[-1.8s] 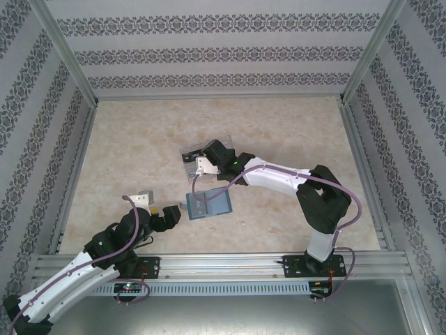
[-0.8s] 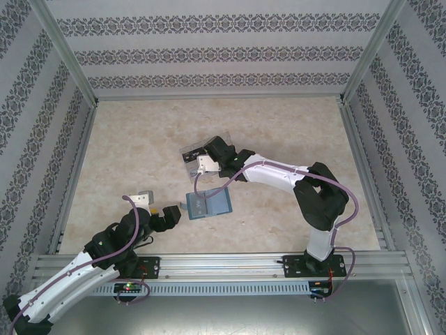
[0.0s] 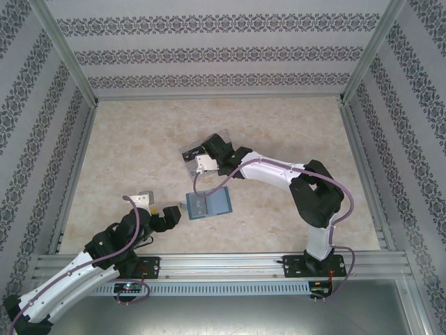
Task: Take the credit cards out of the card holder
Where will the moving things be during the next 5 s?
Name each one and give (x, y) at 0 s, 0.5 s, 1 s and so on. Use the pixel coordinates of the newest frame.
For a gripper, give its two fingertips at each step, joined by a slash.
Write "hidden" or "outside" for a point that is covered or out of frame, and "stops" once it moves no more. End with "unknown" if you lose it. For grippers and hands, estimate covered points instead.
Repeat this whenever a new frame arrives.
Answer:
red card: hidden hidden (221, 150) (221, 150) (221, 150) (221, 150) (221, 150) (221, 150) (222, 152) (224, 158) (225, 163)
robot's left gripper: (153, 208)/(174, 203) (153, 210)/(171, 205) (167, 187)/(179, 182) (172, 173)/(181, 169) (177, 168)/(185, 164) (178, 168)/(184, 165) (180, 164)/(186, 161) stops
robot's right gripper: (222, 154)/(222, 154) (226, 151)/(226, 151) (231, 149)/(231, 149) (236, 160)/(237, 159) stops

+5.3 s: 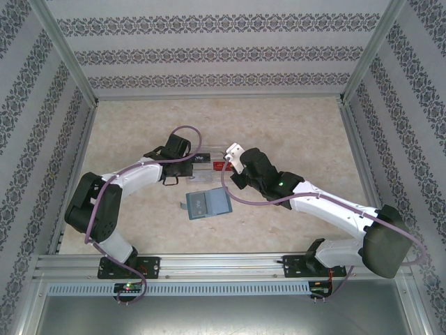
robot's left gripper: (182, 165)/(185, 165) (172, 164)/(191, 161) (157, 178)/(179, 172) (153, 178)/(173, 171) (153, 179)/(173, 172) (153, 179)/(174, 172) (153, 179)/(174, 172) (153, 179)/(174, 172) (157, 182)/(176, 175) (176, 197)/(188, 193) (185, 204)/(194, 202)
robot's right gripper: (233, 162)/(234, 162) (229, 166)/(230, 166) (223, 169)/(223, 169) (226, 170)/(226, 169) (228, 167)/(228, 167) (227, 167)/(227, 162) (228, 162)/(228, 155) (229, 156)/(230, 150) (232, 157)/(233, 157) (230, 189)/(231, 189) (232, 200)/(233, 200)

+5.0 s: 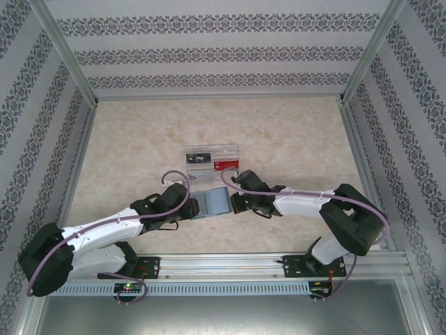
robot's left gripper: (185, 204)/(194, 202) (189, 205)/(198, 203) (188, 205)/(196, 203) (191, 206)/(199, 203) (191, 206)/(205, 202) (193, 204)/(213, 200) (193, 202)/(215, 198) (186, 197)/(196, 195) (187, 198)/(189, 198) stops
robot's right gripper: (232, 200)/(233, 200) (230, 201)/(230, 201) (230, 201)/(230, 201) (229, 201)/(230, 201) (229, 201)/(229, 201) (229, 201)/(229, 201) (229, 201)/(229, 201) (224, 198)/(226, 197) (208, 198)/(210, 197) (204, 200)/(206, 200) (204, 201)/(207, 201)

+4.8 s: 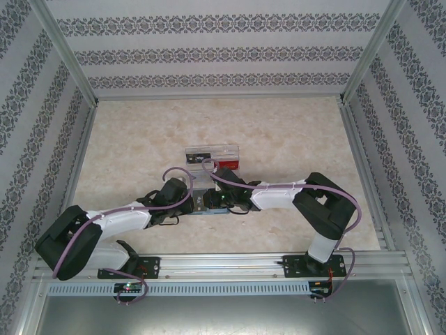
black VIP card: (199, 201) (199, 200) (203, 200) (217, 193) hidden hidden hidden hidden hidden hidden hidden
robot's left gripper: (189, 200)/(190, 199) (189, 200)/(190, 200) (188, 200)/(188, 200) (187, 201)/(187, 201) (176, 196)/(193, 190) (156, 199)/(177, 193) (142, 201)/(162, 193) stops
robot's right gripper: (204, 200)/(207, 200) (205, 201)/(206, 201) (210, 200)/(210, 200) (221, 195)/(222, 195) (225, 177)/(226, 177) (210, 164)/(210, 163) (203, 158)/(203, 158) (201, 158)/(201, 158) (203, 157)/(203, 156) (204, 150)/(205, 145) (202, 158)/(204, 146)

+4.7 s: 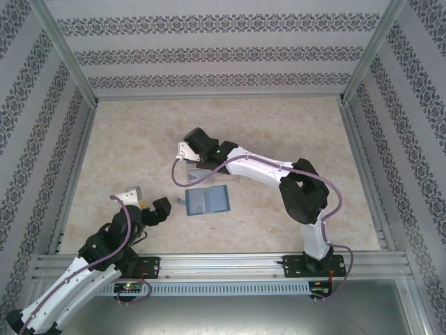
robot's left gripper: (141, 203)/(161, 195) (141, 203)/(161, 195) (141, 203)/(162, 196) (141, 204)/(162, 196) (156, 204)/(174, 199) (176, 201)/(189, 198) (186, 202)/(199, 199) (188, 203)/(200, 201) (192, 203)/(203, 200) (195, 201)/(209, 198) (197, 197)/(215, 194)
robot's right gripper: (203, 151)/(204, 144) (202, 158)/(204, 146) (203, 150)/(205, 139) (209, 154)/(214, 143) (229, 168)/(229, 168) (231, 193)/(232, 193) (229, 196)/(229, 196) stops

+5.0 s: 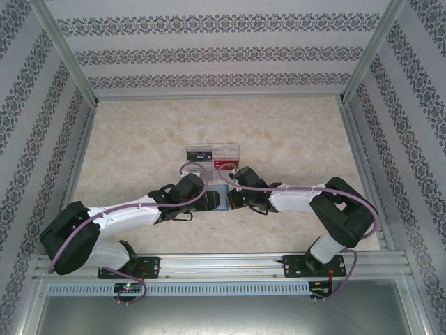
white card: hidden hidden (198, 198) (198, 198) (199, 198) (203, 198) (207, 198) (209, 194) (214, 187) (220, 179) hidden
robot's left gripper: (197, 197)/(215, 194) (190, 194)/(201, 192) (186, 197)/(190, 197) (189, 198)/(191, 197) (189, 198)/(191, 198) (189, 198)/(190, 198) (189, 198)/(190, 198) (189, 198)/(190, 198) (189, 198)/(189, 198) (181, 194)/(190, 192) (155, 198)/(175, 191)
robot's right gripper: (229, 197)/(229, 197) (226, 192)/(229, 191) (208, 192)/(211, 191) (203, 195)/(207, 195) (203, 196)/(205, 196) (205, 196)/(205, 196) (211, 195)/(213, 195) (210, 194)/(210, 194) (224, 192)/(225, 192) (223, 177)/(224, 177) (208, 174)/(208, 174)

